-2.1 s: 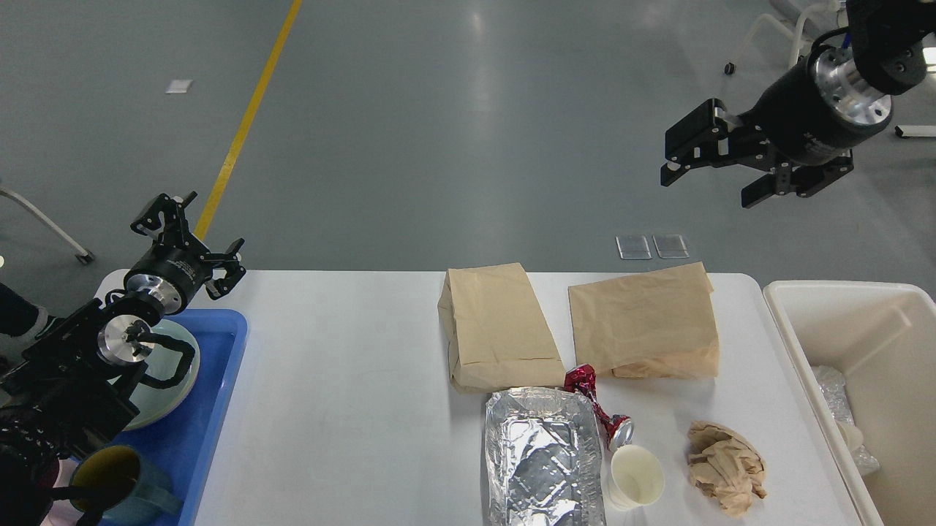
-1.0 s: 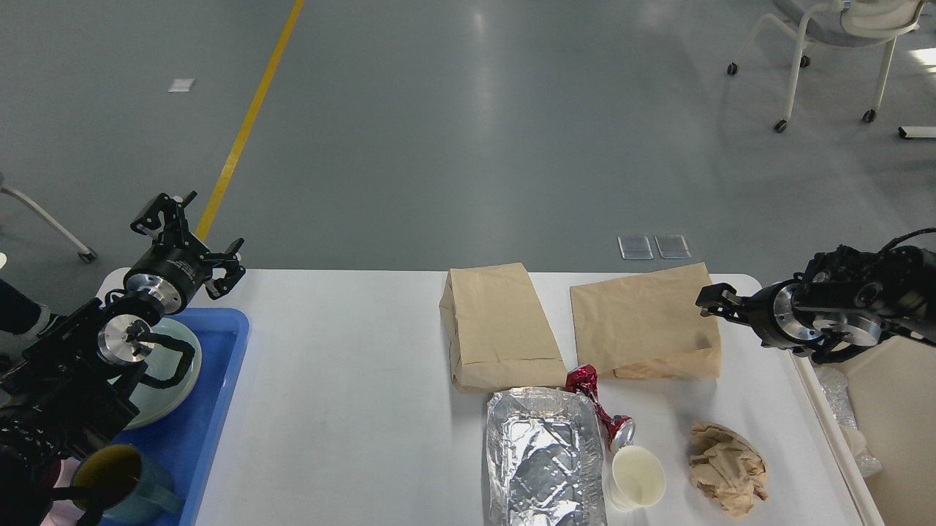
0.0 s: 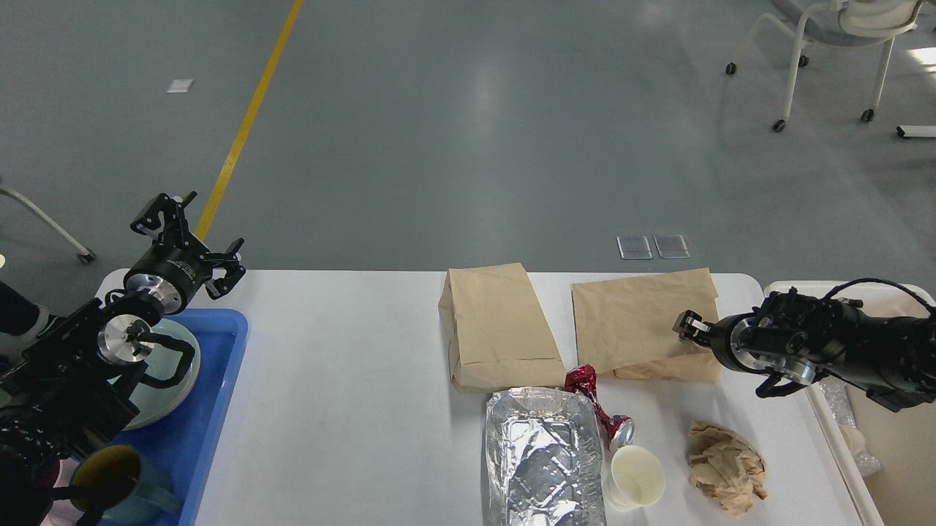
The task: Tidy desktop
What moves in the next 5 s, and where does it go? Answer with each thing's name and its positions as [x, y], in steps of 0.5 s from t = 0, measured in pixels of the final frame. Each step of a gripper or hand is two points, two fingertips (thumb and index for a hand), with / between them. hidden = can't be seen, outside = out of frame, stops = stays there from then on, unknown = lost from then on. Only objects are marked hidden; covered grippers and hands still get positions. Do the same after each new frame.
flat brown paper bag: [646, 327] [658, 322] [711, 279] [736, 160] [838, 195] [889, 323] [895, 445] [860, 460] stops
robot's right gripper: [703, 340]/[703, 340] [688, 335]/[688, 335] [756, 235]/[756, 235] [796, 105]/[796, 105] [897, 157]/[897, 157] outside outside [925, 249]/outside [727, 168]/[790, 189] [647, 182]/[723, 191] [645, 261]/[719, 272]

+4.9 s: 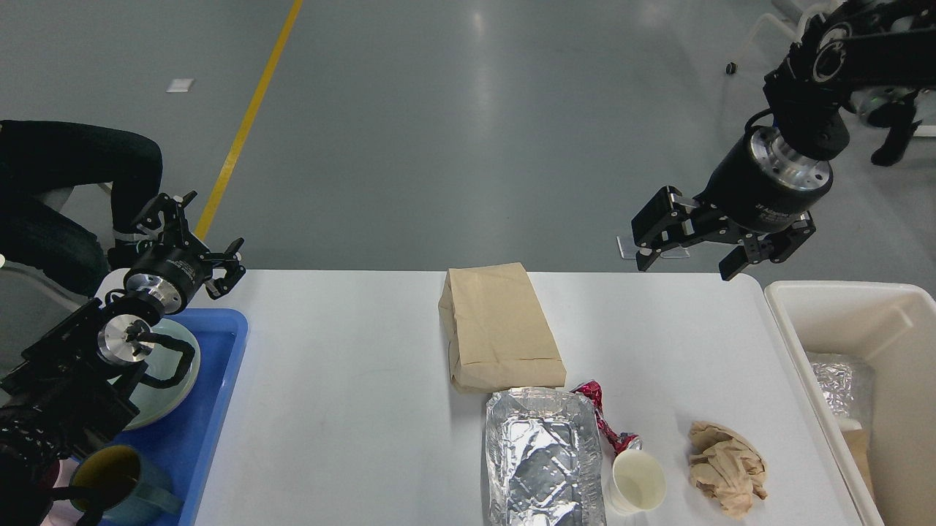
robot's right gripper: [641, 262]/[716, 271] [648, 250]/[717, 268] [622, 216]/[687, 237] [521, 300]/[583, 309] [447, 333]/[506, 336] [454, 353]/[511, 358] [458, 346]/[513, 353] [477, 359]/[531, 362] [501, 342]/[554, 347] [476, 330]/[531, 332] [465, 332]/[522, 324]

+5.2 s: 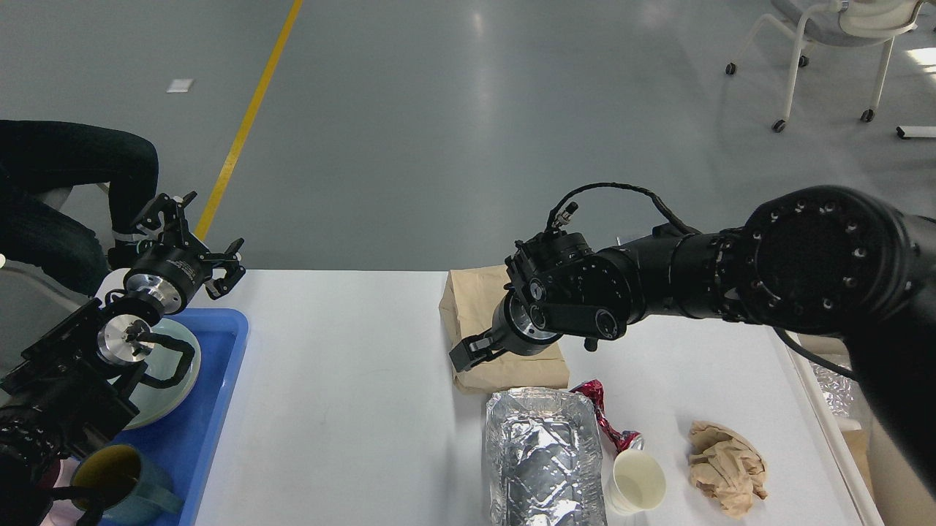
folded brown paper bag: [502, 330] [502, 330] [503, 329] [506, 326] [507, 324] [498, 311] [513, 227] [631, 115] [896, 222] [901, 385] [890, 455]
human hand on the right: outside outside outside outside [2, 127]/[2, 139] [8, 126]/[7, 140] [29, 123]/[25, 137] [30, 126]/[26, 139] stops
robot's right gripper: [468, 360]/[521, 338] [443, 355]/[496, 335] [445, 366]/[495, 341] [486, 359]/[535, 337] [507, 336]/[507, 336] [504, 313]/[504, 313] [516, 219]/[516, 219] [627, 81]/[627, 81] outside outside [888, 268]/outside

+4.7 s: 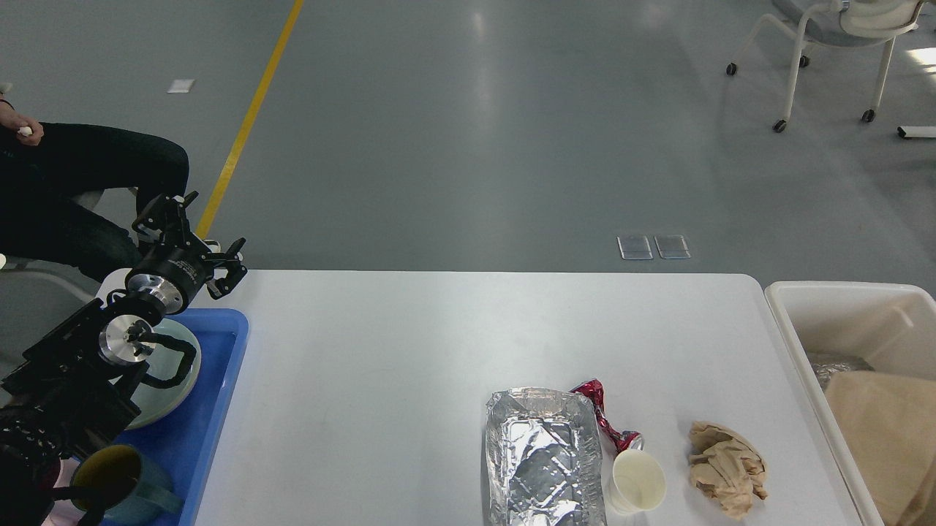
folded brown paper bag: [892, 446] [887, 462] stops
crumpled brown paper: [727, 468] [727, 468] [727, 468] [727, 468] [727, 467] [725, 464] [724, 456] [729, 420] [736, 323] [793, 210] [894, 253]
robot's right gripper: outside [829, 224]/[895, 251] [711, 218]/[787, 239] [736, 344]/[814, 370] [721, 440]/[788, 476] [714, 453]/[776, 490] [711, 438]/[761, 469] [735, 456]/[735, 456] [746, 332]/[746, 332] [779, 159]/[779, 159] outside

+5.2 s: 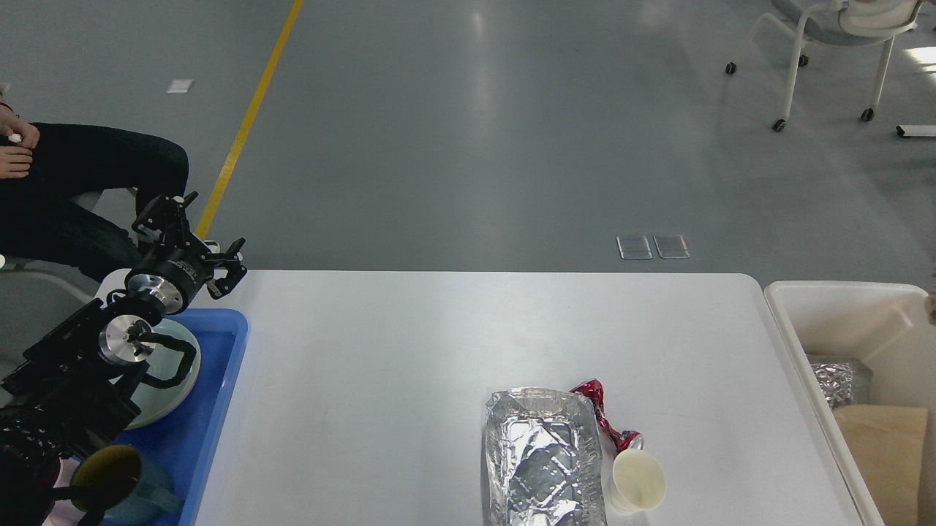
crumpled brown paper: [935, 295] [866, 411] hidden hidden hidden hidden hidden hidden hidden hidden hidden
white paper cup: [636, 482] [636, 482] [636, 482] [636, 482] [636, 482] [636, 482] [636, 482] [636, 482] [636, 482] [649, 486] [677, 384]
robot's right gripper: outside outside [819, 168]/[877, 204] [635, 141]/[711, 161] [636, 284]/[710, 301] [611, 422]/[678, 436] [617, 455]/[685, 463] [631, 487]/[699, 492] [649, 483]/[680, 486] [670, 492]/[670, 492] [696, 410]/[696, 410]

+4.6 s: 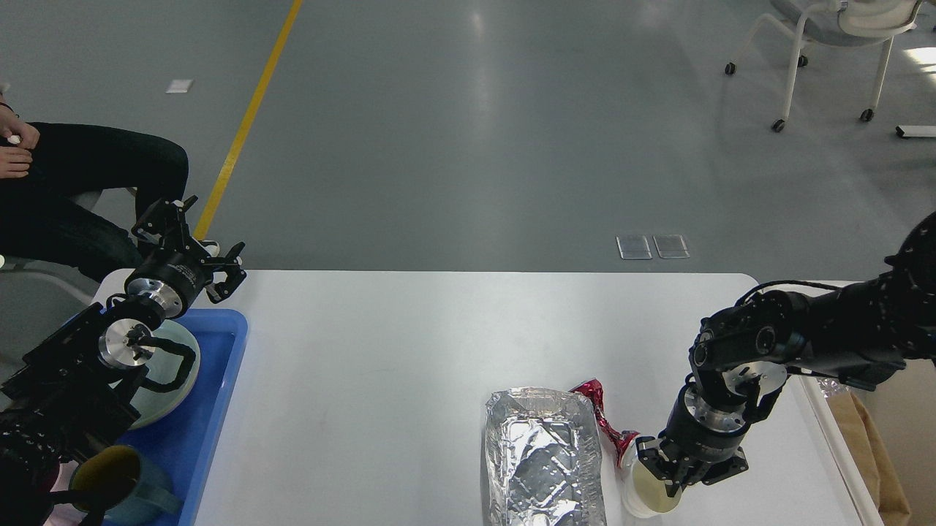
white paper cup: [651, 487] [680, 372] [715, 225] [841, 259] [886, 396] [859, 470] [865, 482] stops
robot's right gripper: [671, 491]/[671, 491] [700, 387]/[700, 387] [722, 200]/[722, 200] [864, 264]/[864, 264] [909, 328]/outside [828, 221]/[886, 259] [652, 168]/[721, 189] [617, 187]/[697, 199] [601, 409]/[669, 425] [579, 458]/[641, 479] [589, 483]/[600, 487]

